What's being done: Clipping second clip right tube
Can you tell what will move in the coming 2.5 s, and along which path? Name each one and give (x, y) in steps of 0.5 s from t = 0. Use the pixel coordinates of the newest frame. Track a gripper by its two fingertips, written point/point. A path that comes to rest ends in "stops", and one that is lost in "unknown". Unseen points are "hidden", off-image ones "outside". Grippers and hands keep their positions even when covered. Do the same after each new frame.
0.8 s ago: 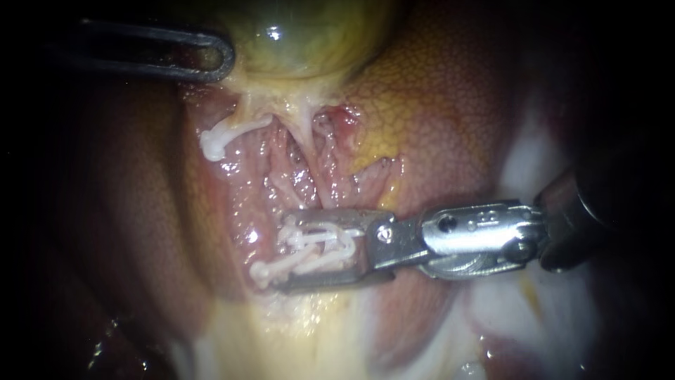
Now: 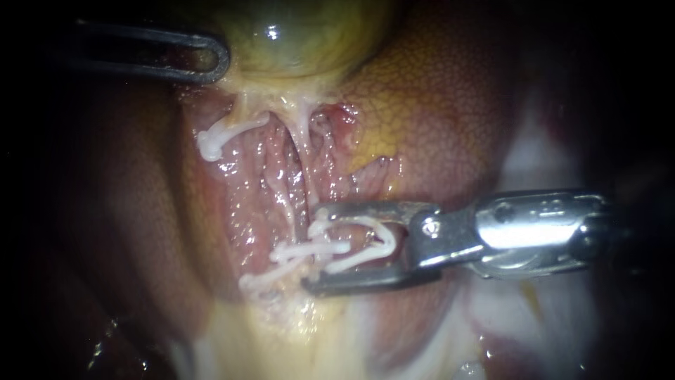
white surgical clip: (355, 243) (385, 216) (345, 220) (314, 232) (302, 242) (299, 234)
right gripper: (317, 210)/(304, 285) (351, 190)/(339, 250) (308, 195)/(304, 256) (271, 213)/(276, 271) (254, 236)/(260, 276) (251, 237)/(252, 256)

